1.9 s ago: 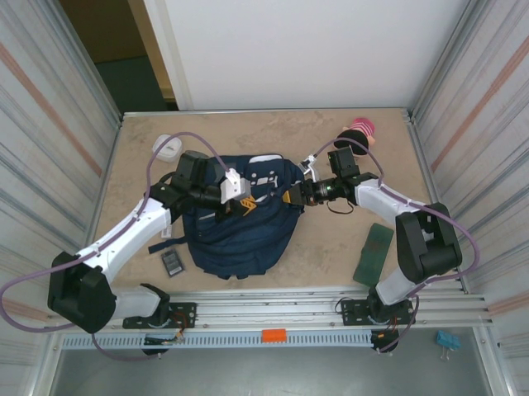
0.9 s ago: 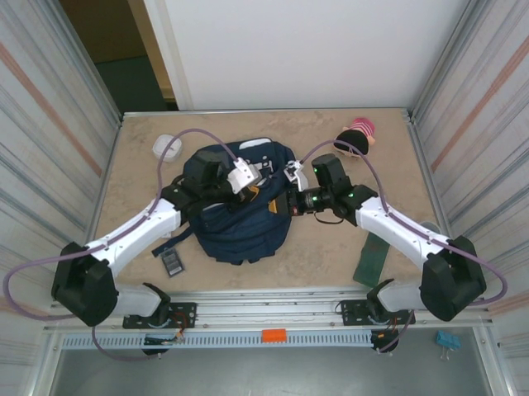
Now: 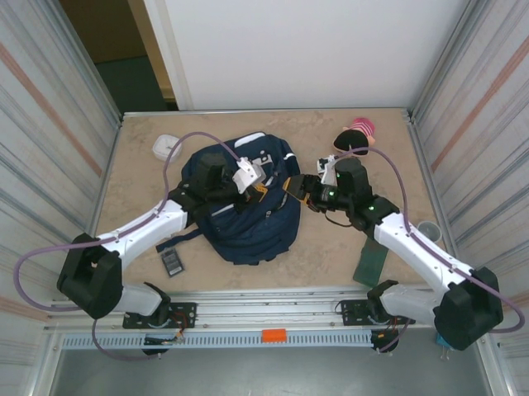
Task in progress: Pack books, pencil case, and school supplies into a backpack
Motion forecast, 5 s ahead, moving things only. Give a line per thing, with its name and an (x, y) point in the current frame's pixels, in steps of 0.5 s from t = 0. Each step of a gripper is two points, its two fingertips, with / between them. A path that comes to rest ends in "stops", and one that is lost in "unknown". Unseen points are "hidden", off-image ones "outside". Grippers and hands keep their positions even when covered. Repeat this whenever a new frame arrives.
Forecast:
navy blue backpack: (242, 197) (242, 198) (239, 197) (236, 194) (236, 193) (250, 188) (252, 189) (257, 188) (258, 189) (261, 195) (265, 202)
robot's left gripper: (266, 189)/(267, 190) (265, 189)/(267, 192) (246, 195)/(258, 201) (247, 216)/(264, 219) (253, 216)/(254, 217) (241, 221)/(241, 221) (257, 214)/(258, 214) (234, 214)/(234, 214) (230, 214)/(231, 214) (226, 209)/(227, 209) (215, 190)/(218, 190)
robot's right gripper: (285, 185)/(293, 192) (277, 184)/(278, 185) (273, 184)/(274, 185) (265, 181)/(265, 182) (264, 180)/(265, 181) (286, 174)/(287, 175) (268, 192)/(274, 199) (275, 176)/(276, 177) (270, 173)/(278, 183) (267, 175)/(268, 176) (272, 156)/(273, 157)

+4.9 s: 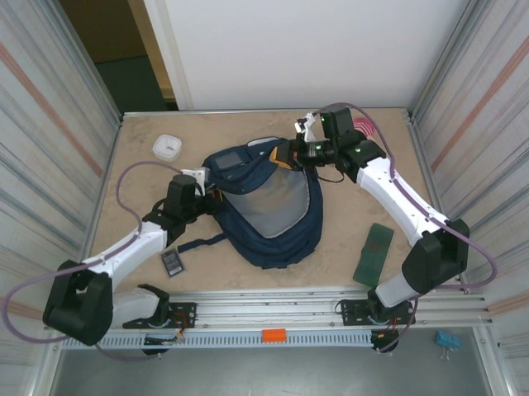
navy blue backpack: (266, 203) (259, 196) (251, 187) (250, 186) (250, 184) (252, 188) stops
green pencil case: (374, 255) (374, 255) (374, 255) (374, 255) (374, 255) (374, 255) (370, 252) (365, 250) (348, 229) stops
robot's left gripper: (217, 193)/(217, 193) (198, 183)/(214, 179) (190, 192)/(206, 186) (204, 196)/(218, 189) (215, 193)/(229, 187) (214, 198)/(230, 193) (212, 186)/(228, 181) stops
robot's right gripper: (271, 156)/(272, 156) (264, 154)/(265, 155) (243, 162)/(250, 168) (267, 192)/(279, 198) (268, 183)/(278, 188) (284, 196)/(297, 202) (370, 225)/(386, 240) (357, 229)/(370, 243) (336, 196)/(352, 207) (339, 219)/(362, 226) (337, 223)/(360, 228)

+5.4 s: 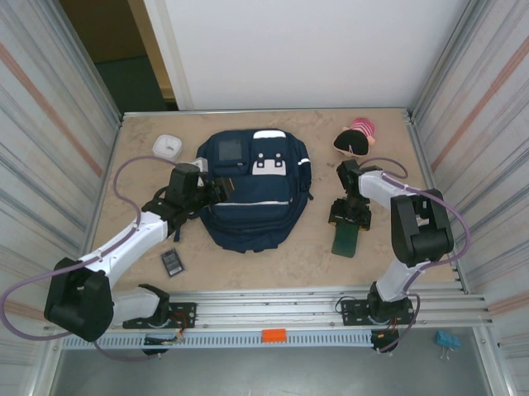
navy blue backpack: (252, 189) (252, 189) (252, 189) (252, 189) (252, 188) (252, 188) (258, 194) (261, 196) stops
green pencil case: (347, 228) (347, 208) (342, 201) (337, 202) (334, 203) (332, 204) (324, 205) (293, 208) (276, 194) (263, 192) (257, 194)
robot's left gripper: (213, 189)/(229, 184) (212, 188)/(229, 184) (219, 177)/(236, 186) (242, 181)/(251, 199) (264, 198)/(266, 220) (262, 202)/(262, 203) (265, 171)/(266, 172) (273, 165)/(273, 166) (274, 164)/(275, 165) (272, 160)/(272, 161) (269, 164)/(270, 165)
robot's right gripper: (337, 223)/(358, 228) (341, 202)/(359, 210) (337, 192)/(350, 204) (330, 193)/(343, 205) (328, 197)/(341, 209) (328, 197)/(341, 209) (321, 193)/(333, 205) (288, 200)/(298, 213) (271, 188)/(279, 204) (270, 173)/(279, 191) (291, 179)/(302, 195)

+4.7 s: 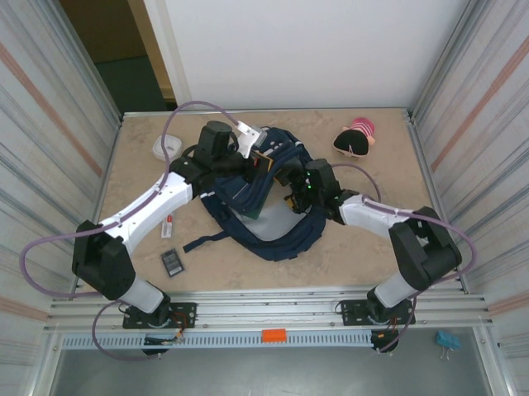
small clear stationery pack with red label: (168, 222) (168, 222) (168, 222) (168, 222) (168, 222) (168, 222) (168, 222) (184, 211) (201, 202) (212, 198) (237, 187)
robot's left gripper: (271, 160)/(272, 161) (265, 172)/(274, 179) (223, 191)/(245, 190) (182, 229)/(200, 210) (168, 242)/(183, 220) (159, 226)/(178, 208) (159, 223)/(174, 213) (166, 217)/(175, 209) (204, 213)/(207, 202) (211, 200)/(211, 189) (214, 205)/(215, 187)
robot's right gripper: (276, 177)/(285, 196) (306, 180)/(319, 195) (299, 188)/(316, 198) (286, 183)/(304, 190) (283, 185)/(300, 191) (282, 186)/(299, 192) (282, 189)/(300, 193) (276, 189)/(293, 193) (226, 202)/(241, 203) (221, 206)/(234, 206) (231, 202)/(234, 202)

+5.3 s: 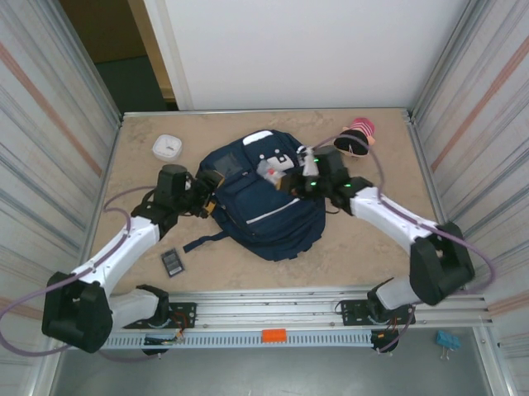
small clear stationery pack with red label: (274, 174) (301, 175) (328, 177) (343, 178) (336, 184) (315, 192) (278, 187) hidden hidden hidden hidden
robot's left gripper: (215, 199)/(222, 180) (263, 191)/(283, 200) (273, 200)/(291, 217) (282, 204)/(298, 224) (283, 199)/(284, 200) (269, 169)/(269, 169) (270, 168)/(271, 168) (271, 164)/(272, 165) (268, 166)/(269, 166) (279, 211)/(286, 214) (245, 181)/(265, 184)
robot's right gripper: (277, 185)/(281, 186) (341, 177)/(343, 180) (345, 186)/(347, 189) (345, 188)/(347, 191) (347, 191)/(349, 194) (312, 203)/(315, 206) (279, 191)/(281, 194) (263, 182)/(269, 190) (285, 193)/(295, 206) (321, 190)/(333, 203) (298, 204)/(312, 215)

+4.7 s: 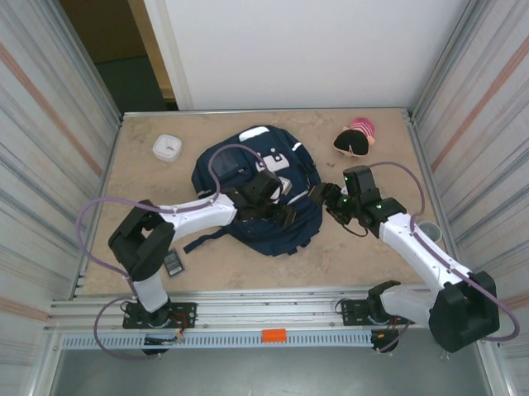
robot's left gripper: (275, 207)/(290, 214) (217, 191)/(236, 188) (214, 202)/(231, 198) (222, 201)/(232, 200) (224, 199)/(233, 200) (231, 206)/(233, 207) (237, 211)/(238, 211) (246, 213)/(247, 213) stops
robot's right gripper: (313, 195)/(327, 207) (295, 210)/(309, 222) (296, 210)/(307, 221) (306, 210)/(309, 214) (307, 203)/(308, 204) (308, 198)/(309, 199) (308, 193)/(308, 193) (307, 184)/(308, 186) (298, 197)/(307, 207) (286, 208)/(294, 217) (283, 208)/(284, 209)

